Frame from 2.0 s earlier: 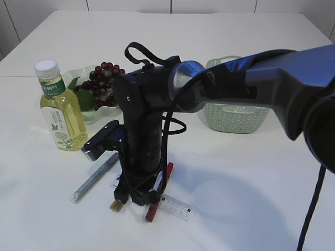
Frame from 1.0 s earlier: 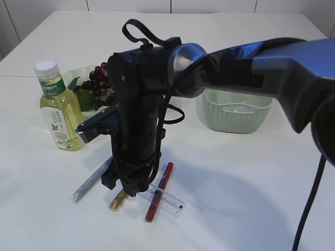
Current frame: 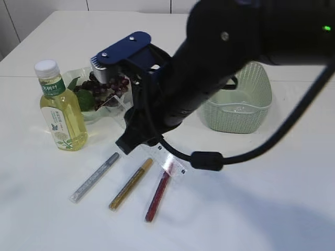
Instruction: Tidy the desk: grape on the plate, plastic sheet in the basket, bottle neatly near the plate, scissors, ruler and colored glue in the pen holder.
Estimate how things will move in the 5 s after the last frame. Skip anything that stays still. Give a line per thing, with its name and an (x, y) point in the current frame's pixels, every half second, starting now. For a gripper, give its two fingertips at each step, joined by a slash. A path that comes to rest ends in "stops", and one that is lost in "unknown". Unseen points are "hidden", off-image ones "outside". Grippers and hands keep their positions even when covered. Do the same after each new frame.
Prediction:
clear plastic ruler: (145, 137) (161, 73) (151, 42) (141, 24) (149, 27) (150, 34) (149, 40) (147, 47) (146, 68) (147, 88) (147, 88)
robot's right gripper: (131, 138)/(143, 126) (153, 75)/(166, 66) (140, 9)/(154, 3) (129, 14)/(143, 9) (145, 17)/(158, 13) (143, 30)/(155, 27) (143, 38)/(155, 35) (140, 42)/(152, 39) (140, 42)/(152, 40) (138, 44)/(154, 40) (135, 29)/(153, 26)

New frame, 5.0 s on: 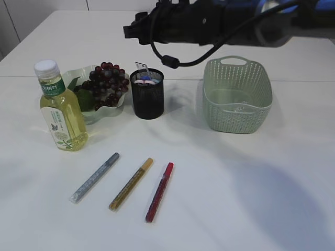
robot's left gripper: outside outside outside/(0, 22) (53, 87)/(75, 95) (69, 129)/(81, 135) (86, 151)/(95, 158) (90, 164)/(102, 171) (87, 172)/(98, 178) (89, 173)/(99, 179) (93, 176)/(103, 181) (94, 177)/(103, 182)
robot's right gripper: (135, 29)/(153, 26) (157, 45)/(177, 40) (181, 62)/(202, 57) (192, 71)/(215, 67) (235, 114)/(259, 107) (240, 112)/(265, 105) stops

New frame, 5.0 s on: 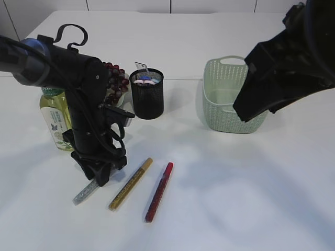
silver glitter glue pen: (98, 179) (98, 179) (101, 180) (103, 158) (106, 136) (113, 87) (123, 31) (139, 23) (145, 28) (147, 34) (147, 46)
robot's left gripper: (94, 177)/(103, 182) (98, 179)/(103, 181) (102, 179)/(105, 180) (102, 175)/(105, 176) (105, 145)/(109, 146) (113, 94)/(117, 95) (124, 30)/(128, 30) (141, 19)/(145, 19) (145, 29)/(149, 29) (147, 36)/(151, 36) (148, 39)/(152, 39)
robot's right gripper: (240, 112)/(265, 105) (243, 111)/(268, 104) (244, 111)/(269, 103) (245, 111)/(269, 103) (245, 111)/(269, 103) (246, 111)/(270, 103) (246, 111)/(271, 103) (247, 111)/(272, 102) (250, 110)/(274, 101) (252, 110)/(276, 100) (252, 110)/(276, 100)

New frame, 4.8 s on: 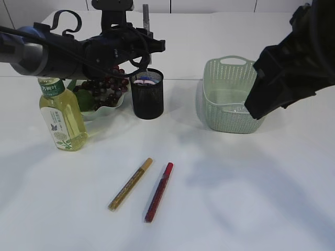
silver glitter glue pen: (147, 35) (148, 63) (149, 92) stops
gold glitter glue pen: (131, 184) (131, 184) (131, 184) (131, 184) (131, 184) (131, 184) (131, 184) (131, 184) (131, 184) (128, 182) (126, 179)
robot's left gripper: (147, 36)/(152, 36) (148, 42)/(154, 42) (146, 40)/(156, 42) (129, 44)/(140, 45) (114, 107)/(125, 112) (107, 150)/(121, 157) (121, 171)/(134, 177) (127, 184)/(139, 191) (126, 183)/(136, 189) (129, 182)/(134, 185) (127, 178)/(130, 180)

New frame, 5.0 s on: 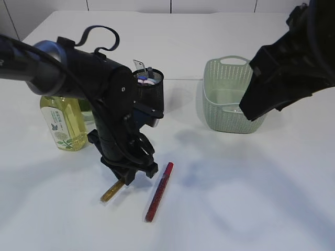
gold glitter glue pen: (126, 178) (133, 124) (139, 70) (146, 16) (144, 22) (143, 31) (143, 37) (144, 44) (147, 69) (150, 91) (150, 91)
robot's left gripper: (126, 177)/(129, 179) (123, 147)/(127, 149) (133, 34)/(138, 35) (144, 11)/(148, 11) (146, 26)/(150, 26) (144, 37)/(148, 37) (144, 38)/(148, 39) (143, 38)/(149, 39) (140, 37)/(148, 37) (126, 53)/(136, 55) (139, 126)/(151, 131)

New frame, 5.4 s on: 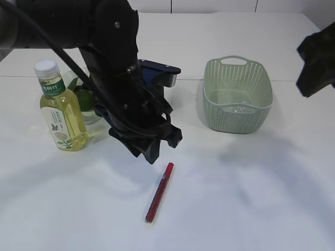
red glitter glue pen: (159, 192) (159, 192) (159, 192) (159, 192) (160, 193) (161, 193) (162, 194) (164, 194) (145, 156) (137, 88) (143, 33)
robot's left gripper: (141, 151)/(153, 156) (156, 166)/(168, 171) (152, 183)/(164, 188) (155, 187)/(167, 191) (157, 187)/(168, 191) (157, 191)/(168, 195) (160, 190)/(163, 191) (164, 192)/(167, 194) (150, 162)/(153, 164) (137, 78)/(140, 79) (138, 13)/(141, 13)
robot's right gripper: (304, 89)/(331, 82) (316, 97)/outside (310, 97)/(330, 92) stops

